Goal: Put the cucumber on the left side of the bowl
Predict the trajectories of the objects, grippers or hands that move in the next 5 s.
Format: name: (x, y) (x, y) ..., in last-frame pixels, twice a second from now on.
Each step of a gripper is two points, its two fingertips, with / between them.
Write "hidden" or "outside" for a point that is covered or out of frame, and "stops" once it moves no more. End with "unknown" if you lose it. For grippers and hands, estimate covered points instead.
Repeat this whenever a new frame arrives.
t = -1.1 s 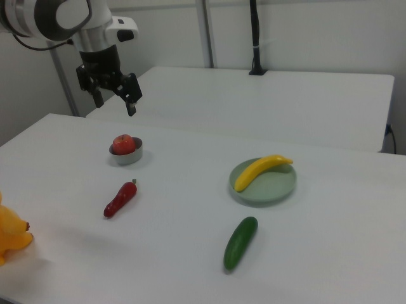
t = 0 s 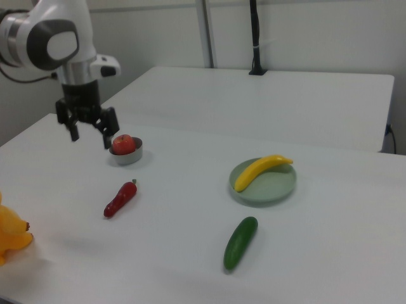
green cucumber: (240, 243) (240, 243) (240, 241) (235, 227) (230, 213) (206, 195) (161, 170) (116, 145) (96, 139) (98, 148) (100, 155)
gripper: (108, 146)/(79, 140) (144, 192)/(114, 185) (235, 225)/(203, 217) (255, 248)/(225, 240) (246, 244)/(230, 240) (209, 169)/(194, 167) (147, 116)/(133, 114) (107, 126)/(94, 123) (99, 151)/(88, 147) (104, 156)/(93, 152) (107, 157)/(92, 151)

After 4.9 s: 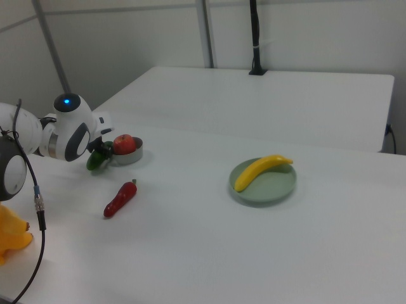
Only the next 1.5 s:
gripper: (107, 157)/(92, 151) (109, 145)/(88, 137) (106, 122)/(81, 114) (97, 112)/(71, 103)

